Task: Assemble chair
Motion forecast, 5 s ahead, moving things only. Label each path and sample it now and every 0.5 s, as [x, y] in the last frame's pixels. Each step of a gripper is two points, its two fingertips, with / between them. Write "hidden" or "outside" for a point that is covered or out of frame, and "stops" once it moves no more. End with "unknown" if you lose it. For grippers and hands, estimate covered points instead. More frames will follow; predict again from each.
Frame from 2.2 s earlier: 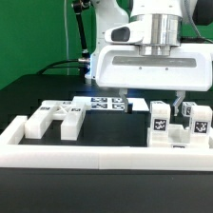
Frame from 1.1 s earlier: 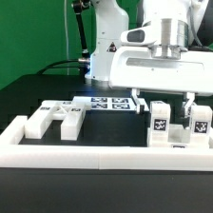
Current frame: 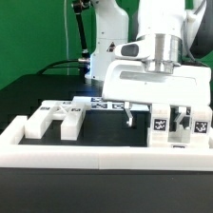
white chair seat with legs: [179, 131] [179, 131] [178, 131] [177, 130] [171, 125] [162, 116] [162, 114] [163, 115] [166, 109] [162, 112] [158, 119]
gripper: [136, 129]/[170, 132] [135, 136]/[169, 139] [143, 137]/[162, 139] [144, 135]/[161, 137] [139, 125]/[157, 127] [130, 111]/[148, 113] [130, 108]/[148, 110] [133, 107]/[151, 108] [138, 101]/[156, 100] [134, 100]/[152, 99] [131, 107]/[148, 107]

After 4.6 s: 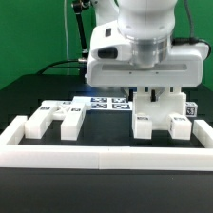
white chair seat with legs: [160, 113] [157, 120] stops
gripper: [133, 100]/[151, 100] [130, 107]/[148, 107] [123, 108]/[156, 108] [118, 98]/[154, 97] [112, 103]/[148, 101] [100, 108]/[137, 105] [91, 112]/[128, 109] [68, 113]/[104, 110] [49, 112]/[85, 109] [44, 110]/[80, 107] [43, 107]/[78, 107]

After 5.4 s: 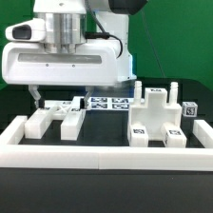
white chair backrest: [58, 117] [58, 117] [58, 117] [58, 117] [58, 117] [58, 117] [58, 117] [58, 117] [59, 117] [63, 113] [73, 102]
gripper: [43, 107]/[78, 108] [47, 109]/[80, 110] [49, 109]/[82, 109] [58, 113]/[90, 113] [59, 122]/[90, 122] [57, 122]/[88, 123] [58, 124]/[89, 125] [61, 126]/[86, 126] [66, 126]/[80, 126] [67, 125]/[81, 125] [87, 100]/[102, 100]

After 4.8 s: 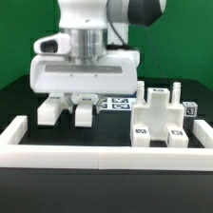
white chair backrest: [69, 106] [80, 95] [92, 85] [107, 75] [133, 71] [146, 72] [153, 73] [160, 74] [162, 74] [161, 73] [160, 74]
gripper: [79, 111]/[94, 111] [88, 100]/[103, 100] [96, 87]/[111, 86] [110, 81]/[126, 80] [136, 71]/[152, 70] [156, 76]/[173, 76] [171, 77]/[188, 77] [171, 78]/[188, 78] [173, 78]/[190, 78] [172, 77]/[188, 77] [171, 78]/[188, 77]

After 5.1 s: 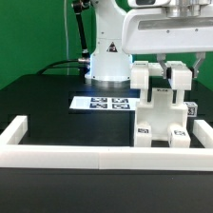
white chair backrest: [160, 74] [160, 74] [161, 75] [161, 75] [163, 74] [164, 74] [163, 74] [164, 74] [163, 74] [163, 73] [163, 78]
gripper: [171, 78]/[188, 77] [171, 78]/[188, 77] [172, 80]/[189, 80] [172, 80]/[189, 80] [173, 74]/[190, 74] [175, 79]/[191, 78] [175, 79]/[191, 79] [175, 78]/[192, 78] [174, 79]/[191, 78] [174, 78]/[191, 77] [175, 81]/[192, 80]

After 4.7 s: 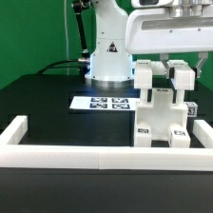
white chair seat with legs: [162, 120] [160, 120] [160, 120] [159, 119] [159, 112] [159, 112] [159, 112] [159, 114] [160, 119] [162, 123] [162, 124]
white chair backrest: [163, 73] [163, 80] [162, 81] [161, 84] [160, 92] [160, 92] [160, 92] [160, 92] [160, 95] [163, 98] [163, 99]
gripper: [174, 78]/[191, 77] [174, 84]/[191, 84] [174, 85]/[190, 85] [173, 88]/[189, 88] [163, 89]/[199, 88] [162, 88]/[198, 88] [156, 75]/[193, 74] [144, 81]/[180, 80] [140, 90]/[176, 90] [142, 94]/[179, 94] [149, 80]/[187, 79]

